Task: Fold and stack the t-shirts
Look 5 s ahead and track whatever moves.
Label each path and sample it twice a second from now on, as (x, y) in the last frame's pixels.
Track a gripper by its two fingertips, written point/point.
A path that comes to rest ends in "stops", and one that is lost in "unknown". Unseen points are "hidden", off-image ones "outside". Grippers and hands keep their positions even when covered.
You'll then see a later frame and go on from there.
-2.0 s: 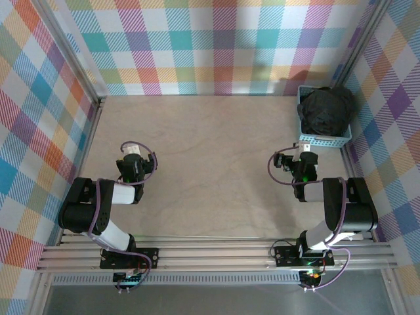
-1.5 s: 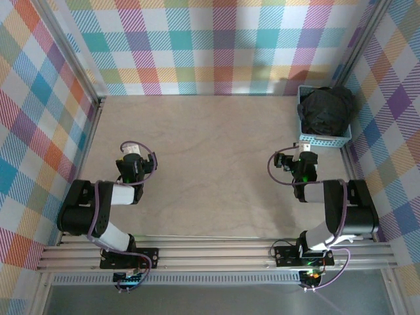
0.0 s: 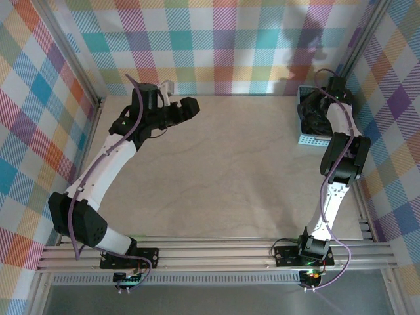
dark gray t-shirt: (327, 110) (327, 110) (323, 107) (302, 89) (253, 126) (226, 156) (224, 158) (224, 158) (224, 156) (221, 160) (217, 166)
robot's left gripper: (185, 113)/(199, 106) (181, 110)/(195, 105) (181, 111)/(194, 106) (179, 113)/(192, 107) (151, 128)/(169, 120) (163, 167)/(179, 160) (187, 192)/(203, 189) (184, 184)/(197, 179) (179, 177)/(179, 177) (144, 167)/(144, 167) (168, 195)/(179, 189)
robot's right gripper: (313, 105)/(322, 113) (312, 110)/(323, 121) (315, 115)/(315, 115) (310, 69)/(311, 69) (234, 87)/(237, 88) (209, 137)/(222, 139) (269, 149)/(281, 156) (269, 171)/(280, 177) (266, 177)/(267, 177) (230, 196)/(230, 196) (222, 210)/(222, 210)

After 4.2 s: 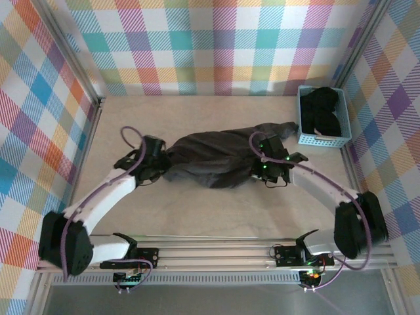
dark gray t-shirt: (224, 155) (219, 163) (217, 166) (217, 166) (217, 166) (217, 166) (217, 165) (202, 171) (193, 175) (193, 174) (191, 168)
robot's left gripper: (166, 165)/(166, 164) (143, 182)/(151, 176) (172, 200)/(182, 193) (180, 199)/(189, 192) (184, 197)/(191, 191) (187, 195)/(189, 193) (181, 187)/(181, 187) (141, 182)/(142, 181) (138, 180)/(138, 180) (141, 171)/(141, 170) (139, 158)/(139, 158)
robot's right gripper: (253, 174)/(253, 174) (230, 212)/(230, 212) (224, 212)/(224, 212) (230, 216)/(230, 216) (230, 217)/(230, 217) (230, 217)/(230, 217) (229, 216)/(229, 216) (193, 213)/(193, 213) (251, 177)/(263, 183) (274, 181)/(279, 185) (270, 167)/(276, 171)

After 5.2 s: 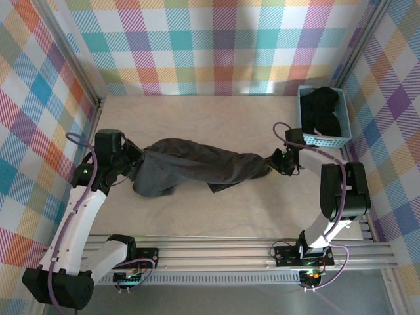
dark gray t-shirt: (191, 166) (204, 152) (198, 142) (188, 140) (202, 128) (201, 129) (201, 130) (201, 130) (201, 130) (200, 132) (199, 137)
robot's left gripper: (138, 152)/(138, 152) (130, 128)/(130, 128) (105, 102)/(105, 102) (46, 96)/(46, 96) (128, 61)/(132, 53) (127, 152)/(135, 141) (151, 183)/(157, 173) (158, 187)/(164, 180) (161, 184)/(163, 183) (153, 184)/(153, 184) (135, 186)/(135, 185)
robot's right gripper: (272, 166)/(272, 166) (280, 124)/(281, 125) (298, 98)/(298, 98) (318, 95)/(318, 95) (282, 63)/(290, 70) (269, 134)/(279, 141) (267, 156)/(277, 162) (263, 141)/(271, 146) (265, 146)/(269, 149) (269, 148)/(269, 148) (275, 153)/(275, 153)

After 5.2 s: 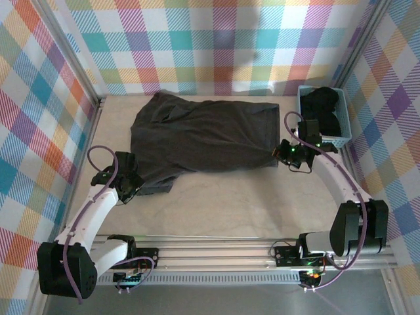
robot's left gripper: (134, 188)/(134, 188) (134, 191)/(134, 191) (136, 191)/(136, 191) (143, 190)/(143, 189) stops
robot's right gripper: (275, 155)/(275, 155) (278, 154)/(278, 155) (281, 144)/(281, 144) (281, 148)/(287, 152) (278, 161)/(284, 168) (272, 158)/(277, 164) (276, 165)/(276, 165) (280, 167)/(280, 167) (283, 179)/(283, 179) (285, 175)/(289, 179) (278, 179)/(282, 185)

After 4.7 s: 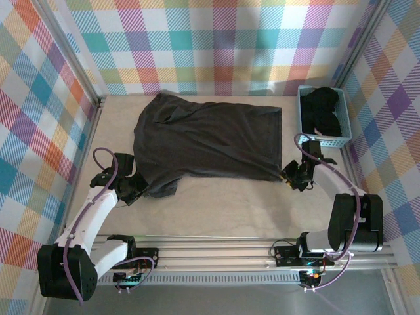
dark gray t-shirt: (201, 143) (201, 143) (201, 143) (201, 143) (208, 145) (214, 147) stops
robot's left gripper: (142, 191)/(142, 191) (142, 191)/(142, 191) (142, 191)/(143, 190) (142, 190)/(143, 190) (178, 194)/(178, 194) (159, 179)/(164, 174) (150, 187)/(154, 183) (160, 184)/(165, 180) (170, 177)/(180, 172) (147, 168)/(152, 164) (155, 178)/(161, 172)
robot's right gripper: (282, 177)/(286, 182) (277, 180)/(280, 186) (277, 174)/(280, 181) (277, 174)/(277, 174) (300, 168)/(300, 168) (302, 174)/(302, 174) (300, 174)/(300, 174) stops

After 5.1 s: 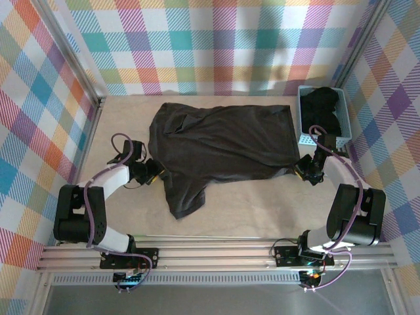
dark gray t-shirt: (217, 148) (217, 148) (215, 148) (203, 123) (198, 135) (196, 136) (195, 137) (194, 140) stops
robot's left gripper: (157, 176)/(162, 171) (162, 177)/(165, 174) (154, 157)/(154, 157) (113, 89)/(113, 88) (82, 69)/(82, 69) (118, 66)/(118, 65) (98, 79)/(98, 79) (134, 173)/(138, 164) (162, 166)/(166, 161) (158, 190)/(162, 186) (161, 192)/(164, 189)
robot's right gripper: (298, 173)/(298, 173) (298, 173)/(298, 173) (298, 161)/(298, 161) (319, 92)/(319, 92) (331, 75)/(331, 76) (304, 62)/(304, 62) (316, 74)/(316, 74) (287, 155)/(293, 162) (264, 142)/(268, 145) (268, 146)/(273, 148) (271, 152)/(276, 154)

